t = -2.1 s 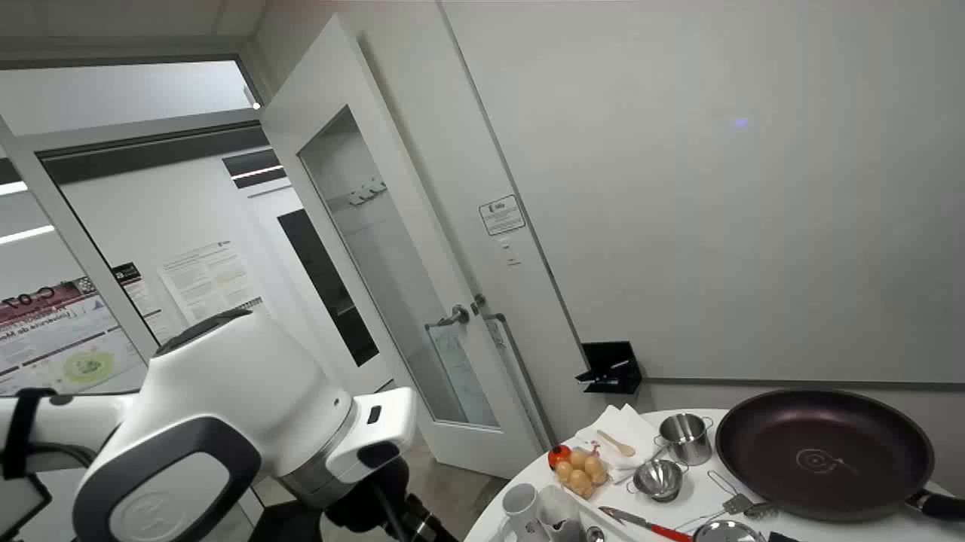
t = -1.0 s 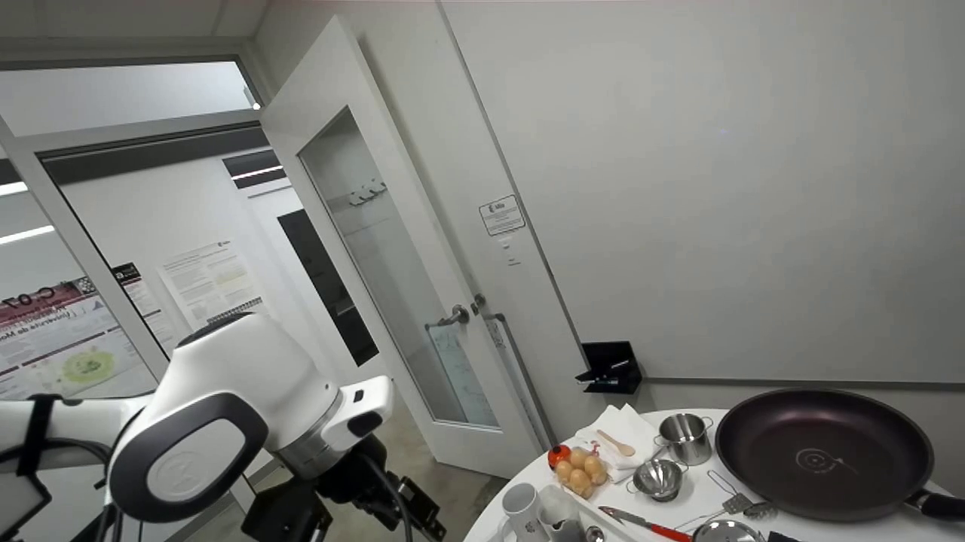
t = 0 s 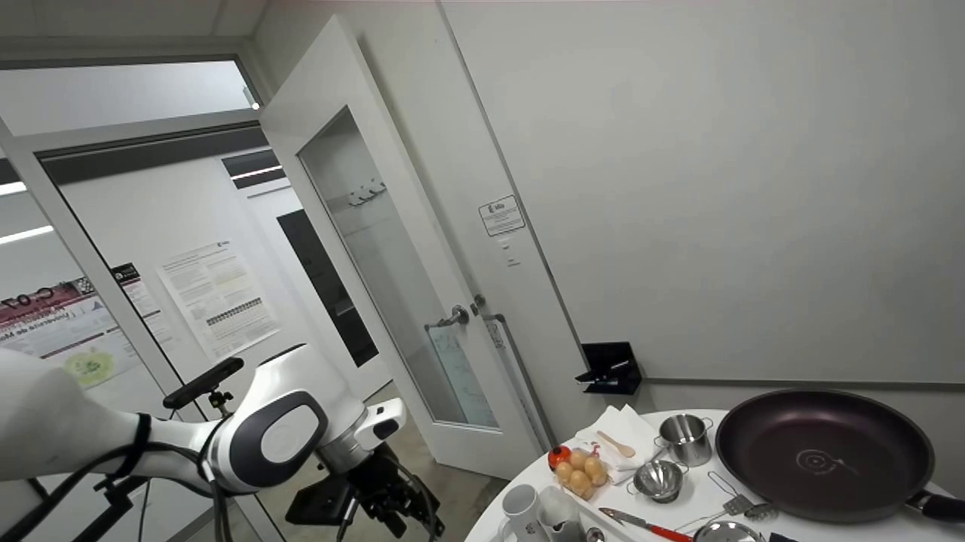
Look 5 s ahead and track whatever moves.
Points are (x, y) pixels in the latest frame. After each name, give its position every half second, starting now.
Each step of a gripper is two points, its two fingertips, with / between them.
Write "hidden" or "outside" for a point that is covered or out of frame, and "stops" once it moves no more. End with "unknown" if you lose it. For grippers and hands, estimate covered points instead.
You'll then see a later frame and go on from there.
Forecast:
gripper: (441, 536)/(405, 535) outside outside outside outside outside outside outside outside outside outside

